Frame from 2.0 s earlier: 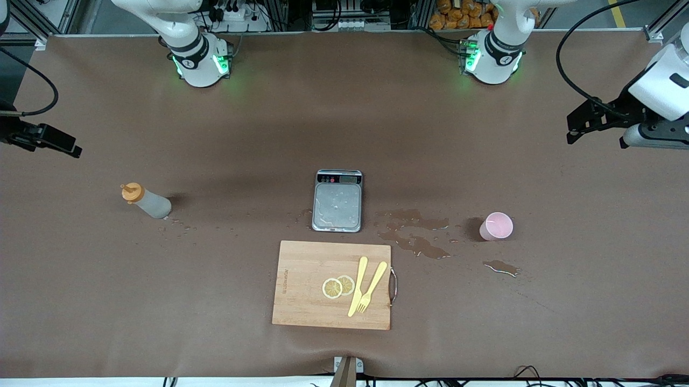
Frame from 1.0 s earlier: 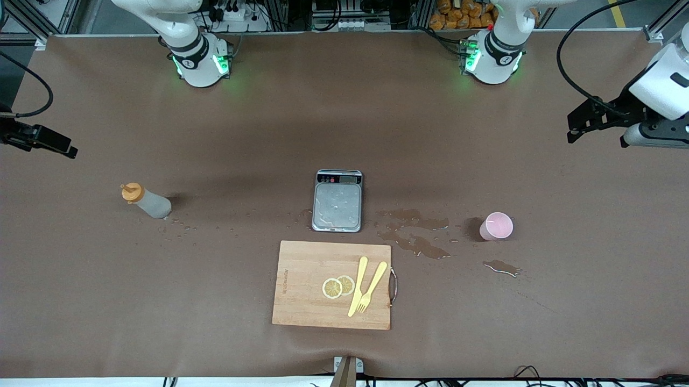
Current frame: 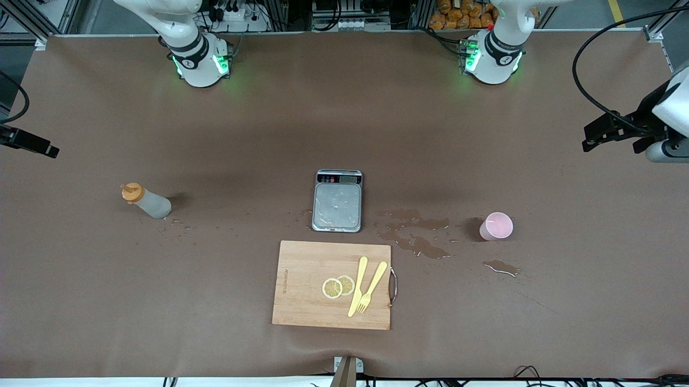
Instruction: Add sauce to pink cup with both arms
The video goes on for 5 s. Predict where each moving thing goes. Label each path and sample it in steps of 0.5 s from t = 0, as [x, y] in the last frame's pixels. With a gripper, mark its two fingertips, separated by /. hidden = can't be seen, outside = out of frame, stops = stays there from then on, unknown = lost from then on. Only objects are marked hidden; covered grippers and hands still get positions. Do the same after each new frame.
pink cup: [496, 227] [496, 227] [496, 227] [496, 227] [496, 227] [496, 227] [496, 227] [496, 227] [499, 228] [498, 236] [454, 223]
robot's left gripper: [586, 148]/[632, 149] [579, 171]/[621, 170] [566, 189]/[604, 188] [539, 208]/[574, 209] [522, 226]/[554, 226] [506, 223]/[536, 224] [499, 224]/[528, 226] [501, 226]/[515, 227] [507, 228]/[508, 228] [509, 239]/[510, 239] [468, 227]/[469, 227]
robot's right gripper: [17, 144]/[56, 153] [18, 144]/[52, 159] [17, 140]/[39, 166] [43, 145]/[54, 175] [64, 156]/[67, 185] [92, 168]/[92, 196] [119, 181]/[115, 208] [126, 184]/[122, 211] [132, 188]/[128, 215] [142, 192]/[139, 219] [150, 192]/[149, 219]

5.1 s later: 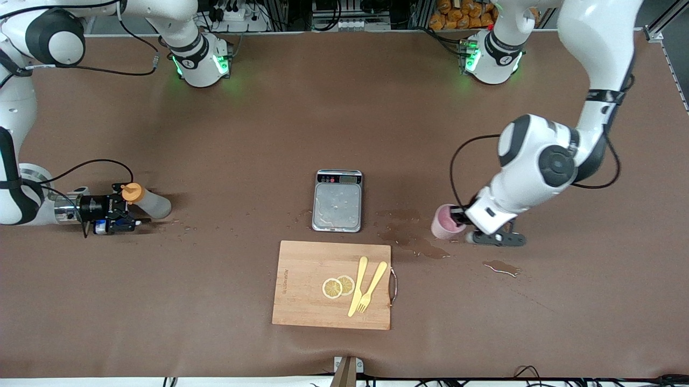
pink cup: [448, 221] [387, 199] [348, 194] [336, 195] stops
sauce bottle with orange cap: [148, 201] [148, 206] [143, 208] [132, 212] [127, 214] [128, 219] [135, 223] [150, 222] [181, 219] [210, 215] [231, 209]
robot's left gripper: [458, 224]/[460, 224] [395, 198]/[396, 198] [355, 192]/[357, 192] [345, 192]/[347, 192] [340, 194]/[352, 193] [331, 198]/[361, 195] [356, 194]/[390, 190] [416, 186]/[454, 182] [479, 169]/[522, 170] [544, 143]/[591, 149] [557, 136]/[604, 147]
robot's right gripper: [151, 193]/[150, 219] [154, 197]/[154, 213] [150, 202]/[150, 215] [138, 206]/[139, 220] [130, 207]/[131, 221] [128, 213]/[130, 228] [136, 216]/[138, 231] [145, 214]/[146, 229] [182, 207]/[181, 223] [206, 202]/[204, 218] [226, 196]/[223, 212]

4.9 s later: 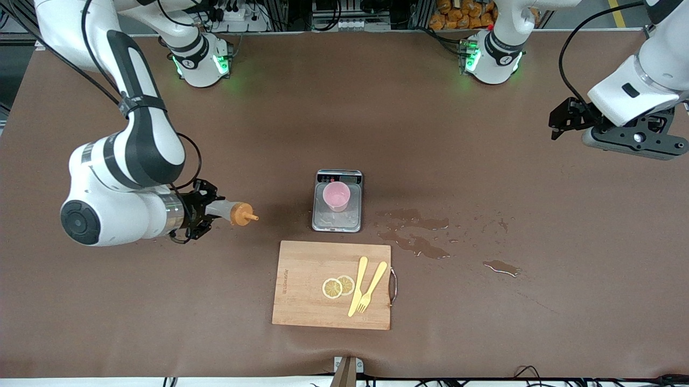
sauce bottle with orange cap: [226, 211] [245, 204] [264, 198] [276, 192] [286, 187] [291, 185] [291, 184] [285, 189] [277, 199] [255, 207] [202, 215]
robot's left gripper: [555, 137]/[602, 146] [561, 138]/[609, 147] [566, 138]/[612, 144] [577, 137]/[625, 142] stops
robot's right gripper: [222, 198]/[219, 213] [240, 191]/[236, 206] [255, 184]/[250, 199] [264, 179]/[259, 193] [272, 173]/[268, 187] [274, 171]/[270, 184] [274, 170]/[270, 182] [269, 175]/[265, 188] [273, 185]/[269, 199] [255, 195]/[252, 212] [205, 202]/[205, 219]

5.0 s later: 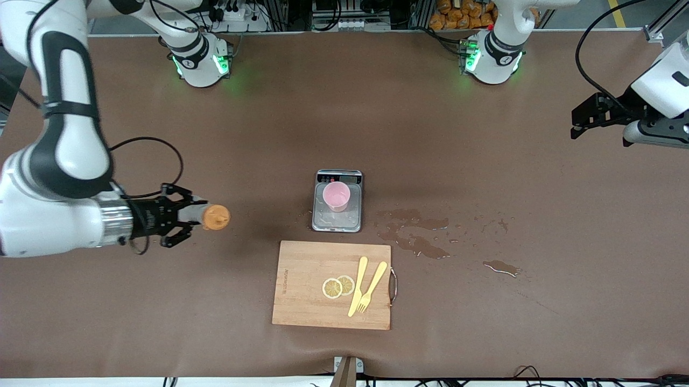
sauce bottle with orange cap: [201, 215] [141, 208] [119, 202] [126, 198] [135, 194] [139, 193] [141, 192] stops
robot's right gripper: [205, 202]/[205, 219] [147, 197]/[149, 215] [124, 193]/[127, 210] [131, 191]/[133, 205] [139, 186]/[141, 200] [145, 184]/[147, 197] [147, 182]/[149, 199] [129, 183]/[132, 209] [97, 177]/[102, 203] [73, 176]/[84, 203] [76, 172]/[95, 196]

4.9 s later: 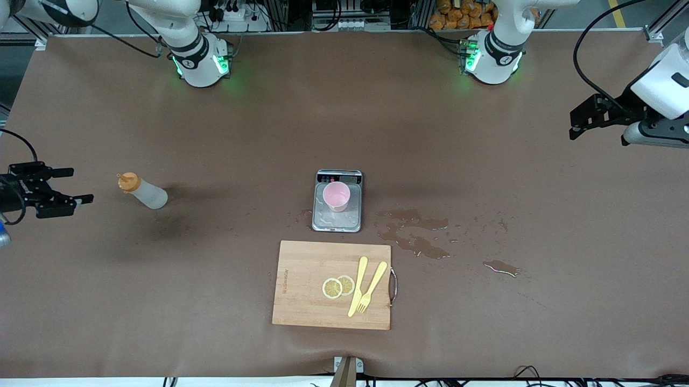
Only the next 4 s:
robot's right gripper: [74, 173]/[92, 197] [72, 159]/[95, 182] [57, 122]/[88, 143] [34, 103]/[69, 120] [35, 108]/[70, 122] [21, 122]/[60, 133] [17, 127]/[59, 137] [18, 130]/[62, 138] [22, 132]/[67, 138]

